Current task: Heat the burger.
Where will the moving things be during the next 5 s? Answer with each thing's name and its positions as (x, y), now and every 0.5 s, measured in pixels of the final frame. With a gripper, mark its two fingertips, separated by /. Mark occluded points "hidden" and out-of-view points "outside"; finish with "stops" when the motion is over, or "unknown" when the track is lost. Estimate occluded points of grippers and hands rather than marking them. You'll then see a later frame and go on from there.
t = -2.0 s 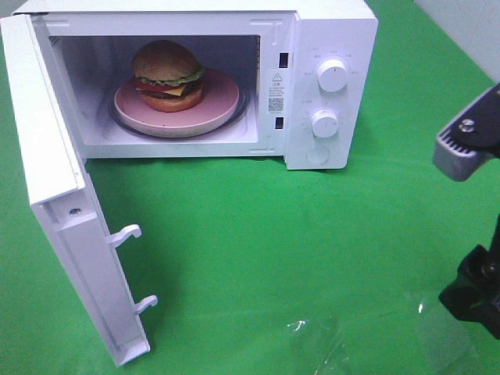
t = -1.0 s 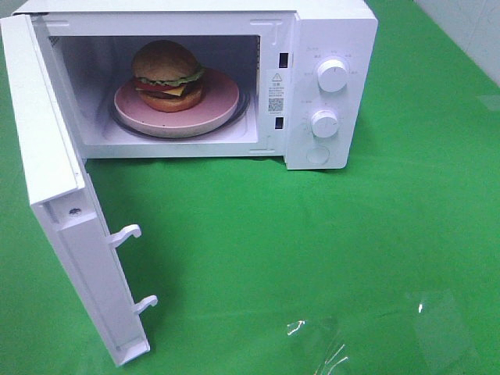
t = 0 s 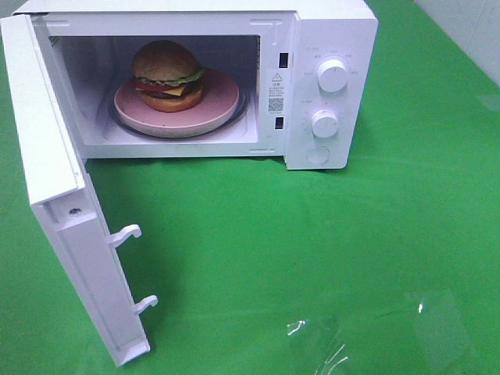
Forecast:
white microwave door: (67, 175) (67, 175) (67, 175) (67, 175) (67, 175) (67, 175) (67, 175) (67, 175) (104, 158) (144, 136) (158, 118)
left gripper: outside outside outside outside outside outside outside (25, 136)/(27, 141) (65, 135)/(68, 139) (117, 122)/(121, 127) (157, 105)/(162, 108)

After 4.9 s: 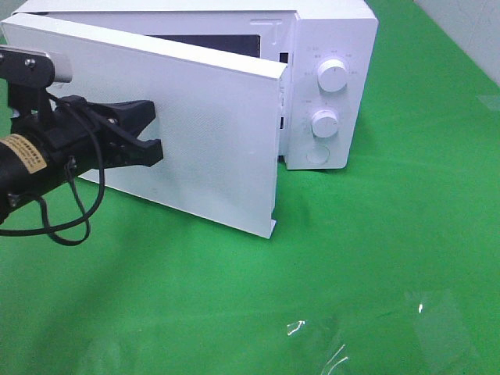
white microwave door: (157, 122) (161, 105) (161, 98) (161, 95) stops
left gripper: (149, 107)/(154, 111) (187, 95)/(193, 98) (206, 77)/(212, 80) (233, 73)/(238, 76) (249, 72)/(255, 75) (254, 87)/(260, 90) (262, 135)/(267, 139) (231, 214)/(233, 218) (158, 221)/(154, 225) outside outside

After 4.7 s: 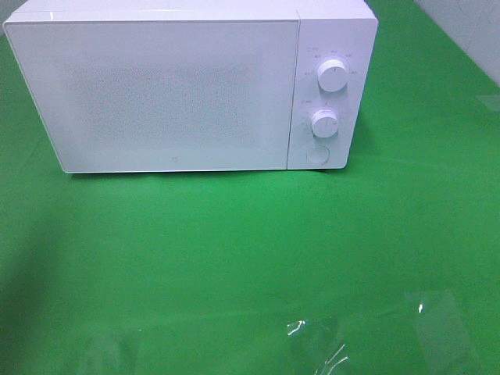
right gripper: outside outside outside outside outside outside outside outside (481, 76)/(498, 78) (416, 104)/(481, 108) (347, 130)/(416, 135)

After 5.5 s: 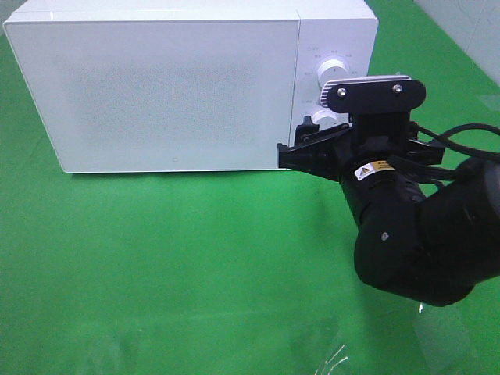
right gripper: (307, 123)/(373, 127) (296, 118)/(359, 123) (294, 116)/(355, 121) (292, 123)/(354, 125) (300, 122)/(347, 124) (307, 122)/(341, 124) (312, 118)/(337, 127) (316, 113)/(334, 133) (322, 111)/(327, 136) (325, 110)/(323, 136) (328, 110)/(320, 136)

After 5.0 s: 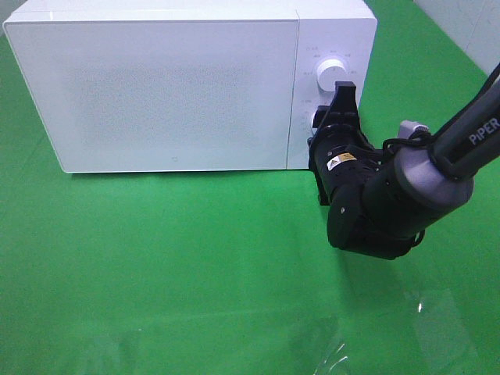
right gripper: (328, 110)/(320, 136) (328, 110)/(320, 136) (327, 106)/(320, 141) (327, 96)/(320, 152) (322, 105)/(337, 162) (297, 150)/(345, 168) (352, 170)/(402, 183) (407, 190)/(458, 197) (441, 202)/(492, 206) outside outside

